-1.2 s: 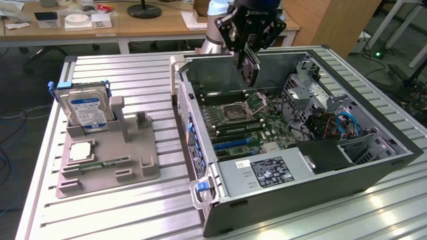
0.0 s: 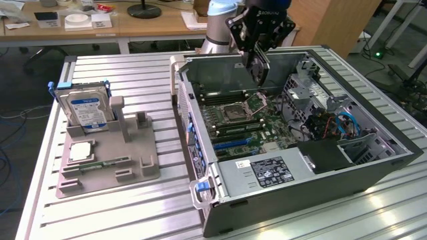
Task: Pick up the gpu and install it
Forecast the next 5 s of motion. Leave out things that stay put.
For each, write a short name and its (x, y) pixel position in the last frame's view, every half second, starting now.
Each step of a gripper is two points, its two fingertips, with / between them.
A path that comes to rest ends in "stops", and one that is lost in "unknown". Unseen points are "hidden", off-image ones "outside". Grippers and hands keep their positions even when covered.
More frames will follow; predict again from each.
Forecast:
graphics card: (257, 61) (259, 61) (262, 61) (265, 61) stops
gripper: (254, 65)/(246, 65) (258, 65)/(250, 65) (262, 64)/(254, 65) (265, 64)/(257, 65) stops

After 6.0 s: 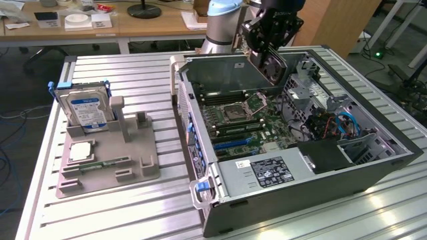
graphics card: (266, 60) (266, 60) (265, 60) (264, 59) (263, 59) (262, 58) (261, 58) (260, 57) stops

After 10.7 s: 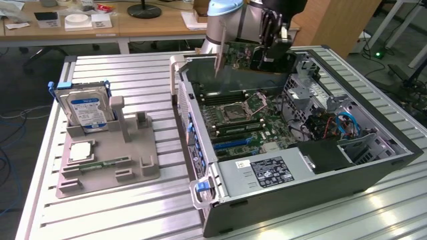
graphics card: (257, 57) (257, 58) (257, 58) (258, 59) (258, 59) (258, 60) (258, 61) (258, 62) (257, 63) stops

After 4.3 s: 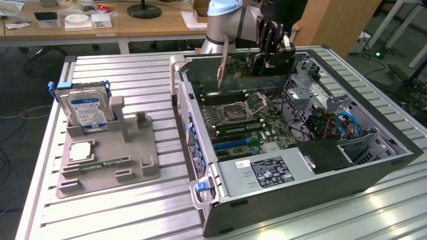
graphics card: (257, 64) (256, 65) (256, 67) (255, 68) (255, 69) (254, 70) (254, 71) (254, 73) (253, 76) (252, 78) (251, 81)
gripper: (261, 69)/(264, 74) (261, 71)/(264, 76) (261, 72)/(263, 78) (260, 73)/(263, 78) (260, 74)/(263, 80) (260, 75)/(262, 80) (259, 76)/(262, 81) (258, 78)/(262, 83) (257, 80)/(260, 85) (256, 82)/(259, 87) (255, 84)/(258, 89)

